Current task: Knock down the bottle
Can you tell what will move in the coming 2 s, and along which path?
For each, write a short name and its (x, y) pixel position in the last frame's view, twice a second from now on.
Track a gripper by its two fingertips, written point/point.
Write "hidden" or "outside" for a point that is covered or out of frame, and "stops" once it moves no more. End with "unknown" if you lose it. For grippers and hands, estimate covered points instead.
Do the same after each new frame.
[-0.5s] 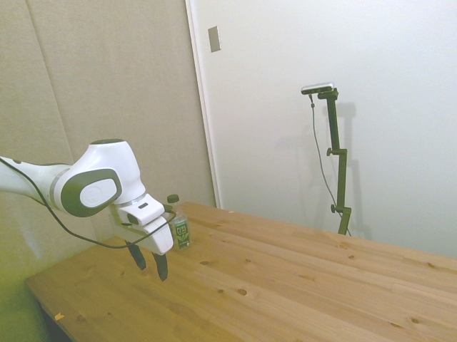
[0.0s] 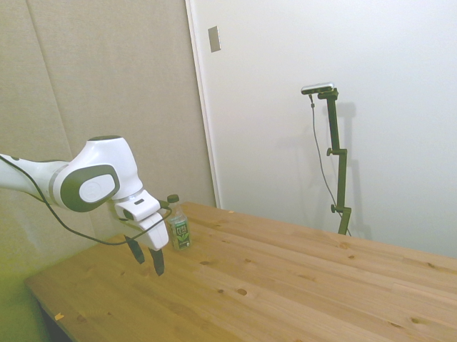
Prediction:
gripper: (161, 269)/(144, 259) (156, 239)/(147, 232) (159, 221)/(155, 218) (162, 213)/(162, 213) (170, 207)/(170, 207)

